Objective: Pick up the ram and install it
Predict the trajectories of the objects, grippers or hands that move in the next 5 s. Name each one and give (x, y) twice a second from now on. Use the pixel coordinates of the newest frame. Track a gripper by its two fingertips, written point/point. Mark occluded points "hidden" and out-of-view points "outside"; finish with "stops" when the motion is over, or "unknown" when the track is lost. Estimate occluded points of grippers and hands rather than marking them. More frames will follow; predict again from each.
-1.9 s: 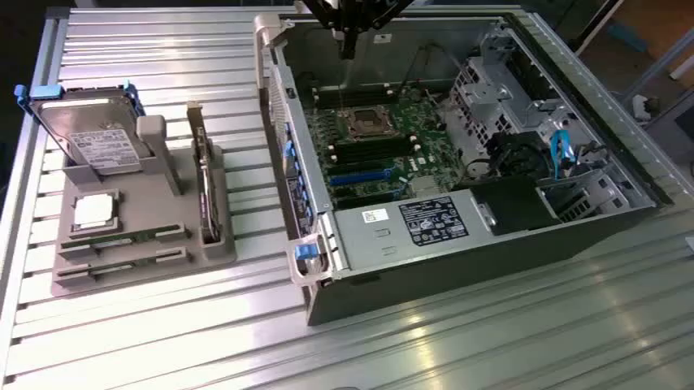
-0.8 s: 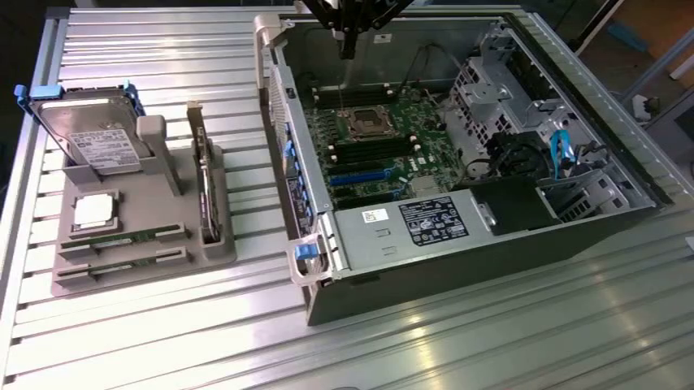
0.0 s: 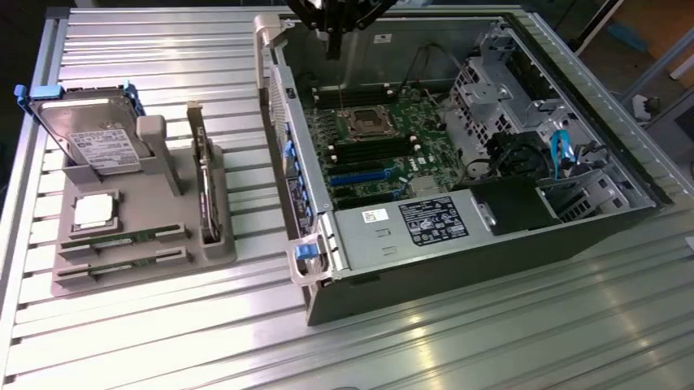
gripper: (333, 50)/(332, 50) (321, 50)/(321, 50) (310, 51)/(309, 51) (295, 52)/(294, 52) (284, 52)/(283, 52) (271, 53)/(270, 53) (253, 54)/(252, 54) (235, 55)/(234, 55) (223, 56)/(223, 56) (206, 57)/(205, 57) (184, 58)/(183, 58)

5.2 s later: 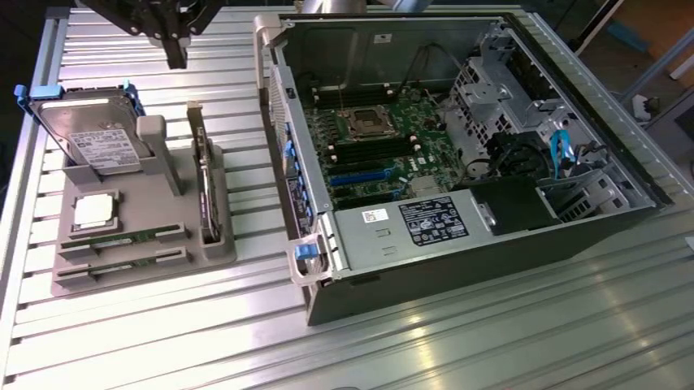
gripper: (179, 58)/(178, 58) (160, 59)/(160, 59) (143, 60)/(142, 60) (128, 61)/(128, 61) (108, 62)/(108, 62) (104, 63)/(103, 63) (104, 63)/(103, 63) (100, 63)/(99, 63) stops

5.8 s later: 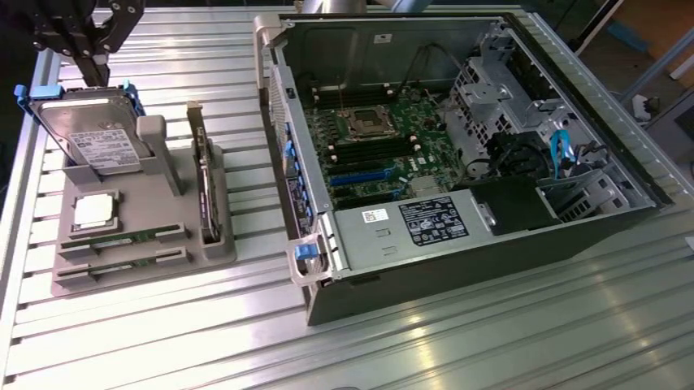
gripper: (97, 78)/(97, 78) (96, 83)/(96, 83) (96, 89)/(95, 89) (95, 94)/(94, 94) (94, 100)/(93, 100) (93, 105)/(92, 105) (92, 111)/(91, 111) (90, 112)/(89, 112) (90, 112)/(89, 112) stops

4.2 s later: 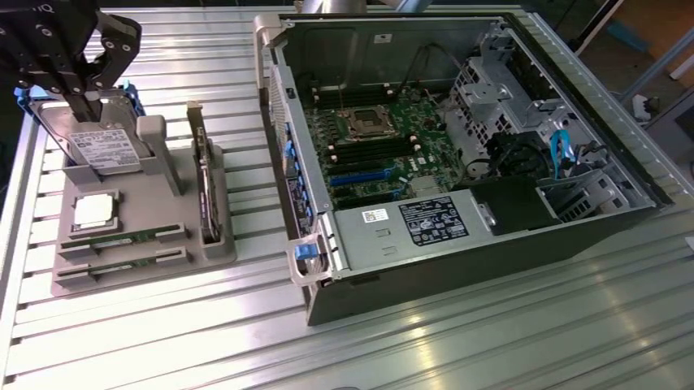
gripper: (90, 112)/(89, 112) (89, 114)/(88, 114) (89, 120)/(88, 120) (88, 126)/(87, 126) (87, 133)/(86, 133) (86, 140)/(85, 140) (85, 147)/(84, 147) (84, 156)/(83, 156) stops

